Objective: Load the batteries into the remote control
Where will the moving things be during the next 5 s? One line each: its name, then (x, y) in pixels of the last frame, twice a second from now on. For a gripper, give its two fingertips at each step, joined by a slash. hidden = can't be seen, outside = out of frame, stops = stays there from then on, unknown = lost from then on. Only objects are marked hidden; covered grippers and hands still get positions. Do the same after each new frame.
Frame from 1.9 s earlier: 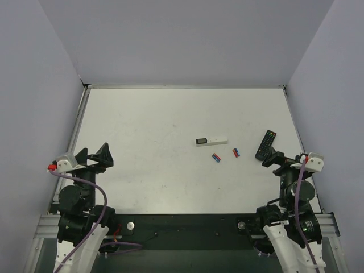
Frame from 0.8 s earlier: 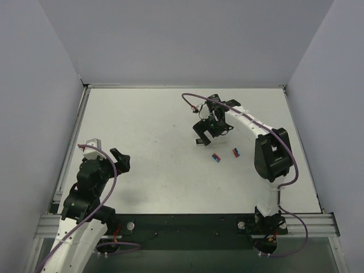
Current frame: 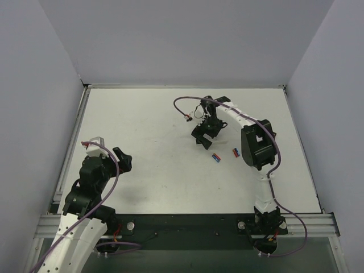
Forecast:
white remote control: (212, 140) (210, 143) (198, 143) (185, 144) (178, 150) (172, 156) (169, 157) (163, 156) (155, 156) (153, 156) (159, 146)
robot's left gripper: (112, 162)/(130, 157) (114, 161)/(132, 157) (124, 151)/(140, 152) (143, 140)/(152, 147) (158, 139)/(163, 148) (166, 141)/(170, 148) (168, 142)/(169, 145) (147, 140)/(150, 138) (144, 146)/(148, 142) (143, 146)/(147, 142) (139, 144)/(145, 141)
robot's right gripper: (206, 149)/(213, 138) (206, 144)/(207, 141) (197, 136)/(199, 133) (182, 144)/(184, 142) (172, 153)/(173, 151) (169, 157)/(170, 155) (168, 158)/(169, 155) (167, 165)/(175, 152) (158, 171)/(168, 158) (157, 164)/(160, 160) (159, 161)/(161, 158)

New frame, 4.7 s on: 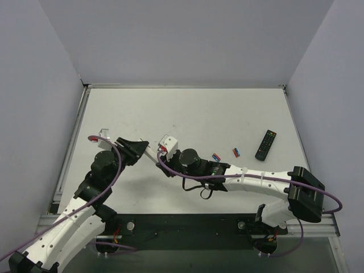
white remote control: (153, 156) (164, 138) (167, 143) (166, 151) (169, 152) (164, 159) (161, 161) (156, 157) hidden (164, 149) (171, 152)
white battery cover: hidden (163, 139) (166, 144) (166, 151) (169, 152) (163, 160) (161, 162) (156, 158) hidden (165, 149) (172, 152)
robot's left gripper: (143, 145)/(147, 142) (133, 139)/(142, 139) (152, 135)/(158, 148) (157, 140)/(159, 157) (146, 143)/(154, 159) (152, 141)/(155, 149) (152, 142)/(153, 145) (146, 140)/(148, 140) (144, 143)/(147, 142) (142, 141)/(148, 143) (155, 143)/(159, 156)
robot's right gripper: (157, 163)/(159, 160) (168, 150)/(170, 147) (176, 150)/(177, 148) (174, 161)/(174, 159) (177, 162)/(178, 160) (172, 169)/(172, 167) (169, 171)/(169, 169) (162, 175)/(168, 161) (156, 170)/(161, 159) (163, 163)/(165, 159) (174, 164)/(176, 159)

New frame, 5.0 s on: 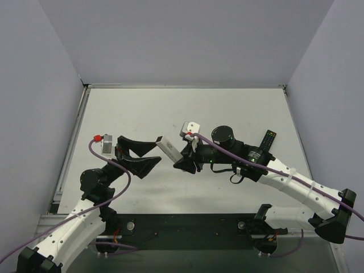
white remote control: (172, 152) (169, 162) (168, 165) (168, 168) (168, 168) (168, 168) (168, 171) (168, 172) (168, 171) stops
white battery cover: (172, 152) (170, 162) (169, 165) (169, 168) (169, 168) stops
robot's left gripper: (156, 143)/(160, 156) (161, 146)/(162, 164) (165, 153)/(164, 164) (165, 156)/(164, 168) (166, 158)/(165, 169) (166, 159)/(166, 167) (166, 162)/(166, 171) (166, 163)/(166, 171) (164, 161)/(164, 170) (162, 161)/(162, 169) (160, 161)/(160, 169)
robot's right gripper: (174, 165)/(175, 160) (172, 174)/(173, 169) (171, 177)/(171, 172) (171, 179)/(171, 175) (171, 179)/(171, 175) (171, 179)/(171, 174) (170, 179)/(170, 167) (169, 175)/(169, 171) stops

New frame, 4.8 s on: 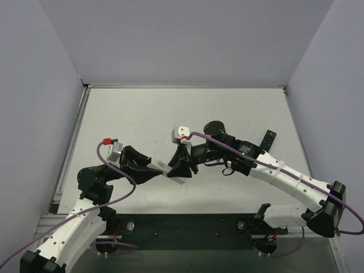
white remote control: (167, 171) (164, 167) (161, 164) (159, 163) (158, 163) (159, 165) (160, 168) (162, 172) (162, 173) (168, 171) (170, 175)
white battery cover: (168, 171) (175, 168) (188, 161) (200, 166) (198, 172) stops
robot's left gripper: (161, 162)/(161, 170) (157, 160)/(158, 167) (154, 158)/(156, 166) (151, 158)/(154, 166) (150, 158)/(154, 166) (151, 159)/(154, 167) (154, 164)/(156, 173) (155, 166)/(156, 175) (156, 167)/(157, 176) (134, 149)/(146, 158) (100, 154)/(117, 151)
robot's right gripper: (169, 174)/(168, 169) (175, 176)/(174, 171) (186, 162)/(188, 158) (197, 167)/(200, 165) (194, 175)/(197, 173) (193, 175)/(204, 167) (185, 180)/(189, 162) (172, 182)/(172, 169) (169, 181)/(169, 176) (179, 173)/(181, 169) (178, 185)/(180, 181)

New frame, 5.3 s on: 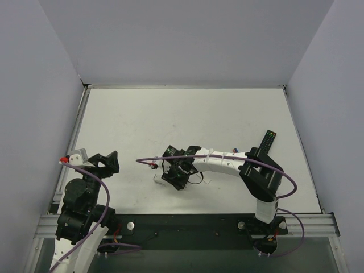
blue and red battery: hidden hidden hidden hidden hidden (216, 158) (215, 159) (214, 160) (208, 160) hidden hidden
robot's left gripper: (98, 155)/(115, 151) (98, 155)/(115, 151) (98, 155)/(115, 151) (98, 155)/(116, 151) (98, 155)/(116, 151) (98, 155)/(116, 151) (98, 155)/(116, 151) (99, 155)/(116, 152) (117, 158)/(132, 155) (141, 175)/(153, 173) (148, 177)/(157, 176)
robot's right gripper: (178, 188)/(179, 185) (179, 189)/(180, 184) (180, 181)/(184, 172) (205, 161)/(213, 157) (214, 163)/(217, 161) (213, 160)/(215, 159) (212, 159)/(214, 158) (213, 159)/(214, 158) (209, 159)/(209, 159) (189, 166)/(190, 165) (177, 175)/(178, 174)

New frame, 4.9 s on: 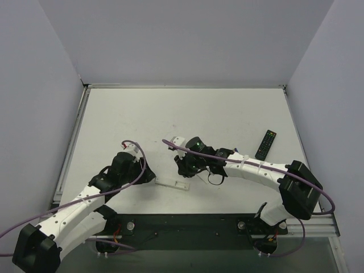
robot's left gripper: (146, 176)/(155, 175) (150, 179)/(158, 178) (154, 179)/(159, 178) stops
robot's right gripper: (179, 173)/(179, 172) (176, 179)/(177, 179) (176, 182)/(177, 181) (178, 184)/(178, 183) (178, 185)/(179, 185) (179, 187)/(179, 187) (180, 190)/(181, 188) (180, 187)/(183, 181) (178, 179)/(182, 176) (175, 182)/(179, 179) (177, 181)/(180, 179)

